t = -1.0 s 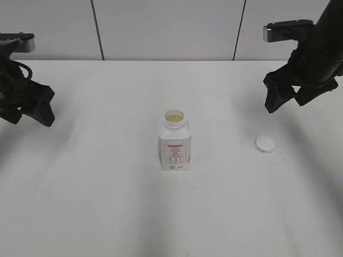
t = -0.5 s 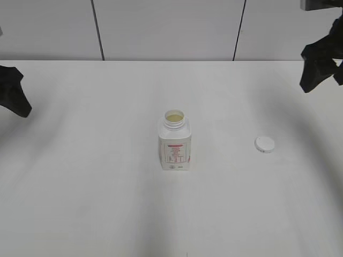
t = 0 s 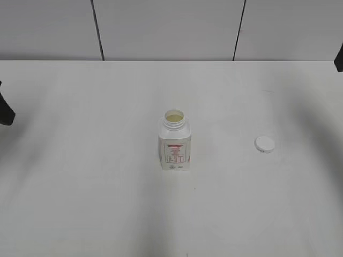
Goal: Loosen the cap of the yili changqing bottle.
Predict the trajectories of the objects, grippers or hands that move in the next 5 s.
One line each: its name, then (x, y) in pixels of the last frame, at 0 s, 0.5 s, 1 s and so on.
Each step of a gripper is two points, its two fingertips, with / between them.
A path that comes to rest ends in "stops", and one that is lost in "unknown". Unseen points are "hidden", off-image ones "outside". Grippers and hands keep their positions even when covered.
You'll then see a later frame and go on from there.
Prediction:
robot's left gripper: outside/(9, 118) outside outside outside outside outside outside stops
robot's right gripper: (339, 69)/outside outside outside outside outside outside outside outside outside outside outside

